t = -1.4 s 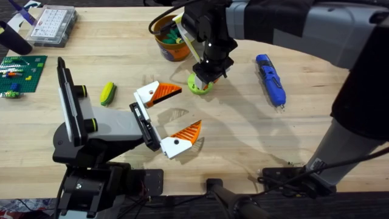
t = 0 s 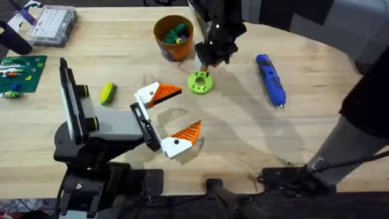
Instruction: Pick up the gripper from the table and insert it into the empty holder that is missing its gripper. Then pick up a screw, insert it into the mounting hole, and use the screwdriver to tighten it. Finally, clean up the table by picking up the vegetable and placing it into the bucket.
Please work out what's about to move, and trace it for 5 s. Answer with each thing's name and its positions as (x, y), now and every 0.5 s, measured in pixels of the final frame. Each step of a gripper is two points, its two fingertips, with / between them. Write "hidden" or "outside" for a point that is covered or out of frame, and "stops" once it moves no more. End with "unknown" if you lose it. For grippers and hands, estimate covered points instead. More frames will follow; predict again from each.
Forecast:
robot's right gripper: (206, 69)/(212, 66) (209, 64)/(216, 61) (207, 63)/(214, 60) (205, 64)/(212, 60) (207, 69)/(213, 66) (205, 73)/(211, 70) (206, 74)/(212, 71) (203, 72)/(209, 69) (203, 74)/(209, 71) stops

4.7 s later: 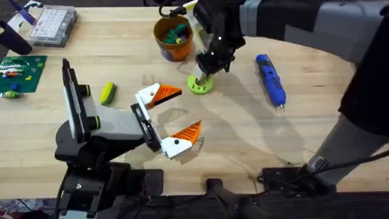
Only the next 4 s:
small black screw: (207, 74) (207, 74) (207, 75) (205, 76) (207, 72) (212, 51) (213, 36) (192, 38) (167, 58)
robot's right gripper: (203, 77)/(209, 74) (203, 77)/(209, 74) (205, 76)/(207, 75) (206, 75)/(206, 75) (207, 70)/(207, 70) (215, 50)/(215, 50) (218, 31)/(218, 31) (191, 24)/(191, 24) (163, 58)/(163, 58)

